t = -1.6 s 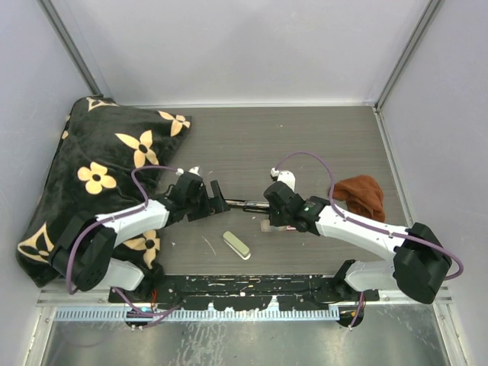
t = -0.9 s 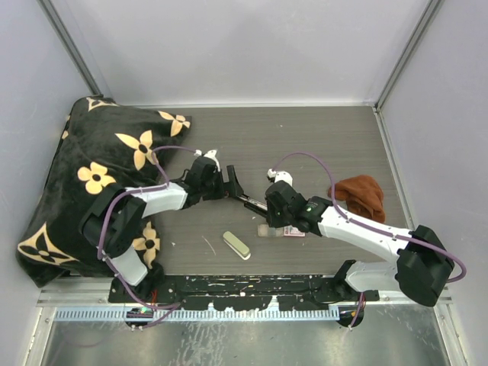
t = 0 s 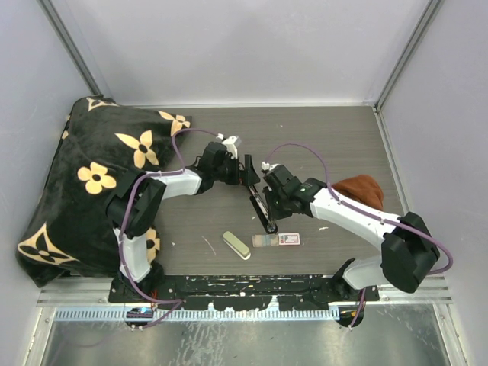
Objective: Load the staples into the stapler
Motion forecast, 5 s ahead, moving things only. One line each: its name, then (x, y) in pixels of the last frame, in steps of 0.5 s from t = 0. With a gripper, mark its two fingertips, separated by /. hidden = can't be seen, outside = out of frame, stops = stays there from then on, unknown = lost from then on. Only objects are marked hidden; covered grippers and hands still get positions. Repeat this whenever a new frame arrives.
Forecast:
robot's left gripper: (240, 177)/(259, 179) (216, 184)/(237, 187) (205, 186)/(227, 189) stops

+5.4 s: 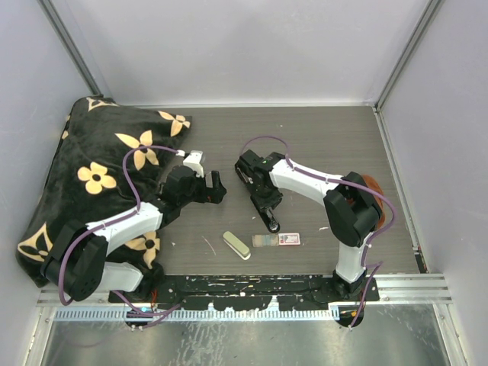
robot's right gripper: (266, 212)/(273, 208) (265, 209)/(272, 205) (268, 213)/(278, 211) (256, 218)/(271, 217) (257, 215)/(273, 214) (257, 216)/(271, 214) (255, 215)/(270, 213) (254, 211)/(268, 209) (251, 206)/(265, 204) (250, 203)/(265, 201) (250, 200)/(265, 199)

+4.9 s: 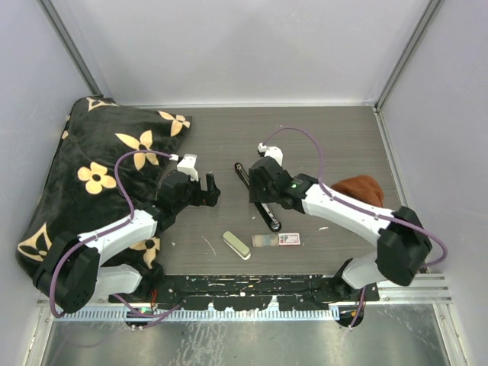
robot's right gripper: (251, 195)/(266, 194) (252, 236)/(261, 235) (258, 240)/(266, 240) (259, 239)/(268, 239) (260, 239)/(266, 239) (259, 239)/(264, 238) (258, 239)/(264, 239) (261, 240)/(268, 240) stops

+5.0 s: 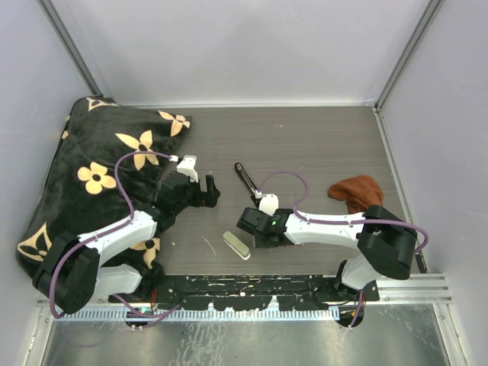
robot's right gripper: (261, 242)/(267, 242) (262, 243)/(267, 243) (263, 243)/(268, 243) (265, 227)/(269, 226) (273, 218)/(277, 217) (276, 220)/(279, 218) (275, 222)/(279, 220) (275, 223)/(279, 221) (276, 223)/(279, 221) (275, 221)/(278, 219) (272, 217)/(276, 215)

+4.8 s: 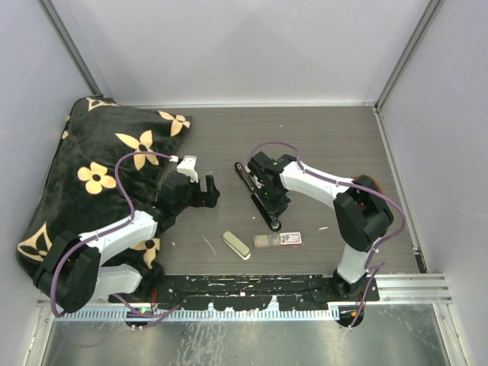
black stapler: (257, 197) (257, 197) (257, 197) (257, 197) (257, 197) (257, 197) (257, 196) (257, 196) (255, 195) (251, 195) (247, 196)
robot's left gripper: (194, 189)/(218, 192) (194, 189)/(218, 192) (194, 188)/(218, 192) (194, 189)/(218, 192) (193, 187)/(217, 190) (192, 190)/(215, 192) (191, 201)/(212, 198) (192, 206)/(214, 202) (194, 206)/(215, 201) (193, 193)/(213, 186) (204, 174)/(223, 168)
robot's right gripper: (273, 218)/(277, 216) (271, 215)/(274, 213) (270, 214)/(276, 211) (269, 212)/(276, 209) (270, 210)/(282, 206) (259, 221)/(275, 214) (252, 203)/(269, 197) (247, 189)/(259, 184) (245, 185)/(251, 182) (238, 185)/(244, 182) (231, 186)/(236, 182)

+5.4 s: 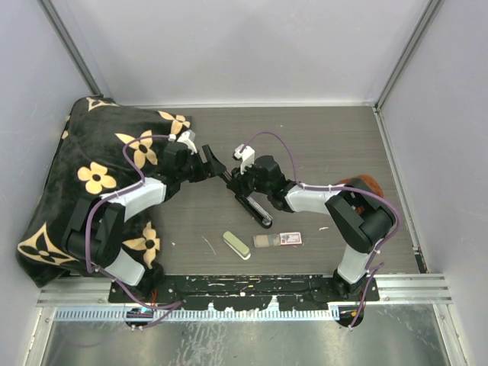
black stapler: (245, 197) (243, 197) (242, 196) (242, 198) (244, 202) (245, 204) (248, 206) (250, 209) stops
robot's left gripper: (208, 172)/(224, 167) (212, 167)/(223, 163) (212, 165)/(219, 163) (216, 168)/(222, 167) (223, 168)/(230, 170) (231, 173)/(239, 177) (239, 178)/(247, 183) (248, 185)/(255, 191) (252, 192)/(259, 199) (255, 202)/(265, 213) (253, 210)/(268, 230)
robot's right gripper: (227, 186)/(232, 182) (226, 187)/(230, 182) (224, 187)/(229, 182) (222, 186)/(230, 179) (237, 191)/(247, 184) (258, 217)/(271, 210) (261, 223)/(271, 218) (264, 222)/(269, 220) (265, 219)/(273, 216) (282, 211)/(297, 210) (284, 213)/(300, 212)

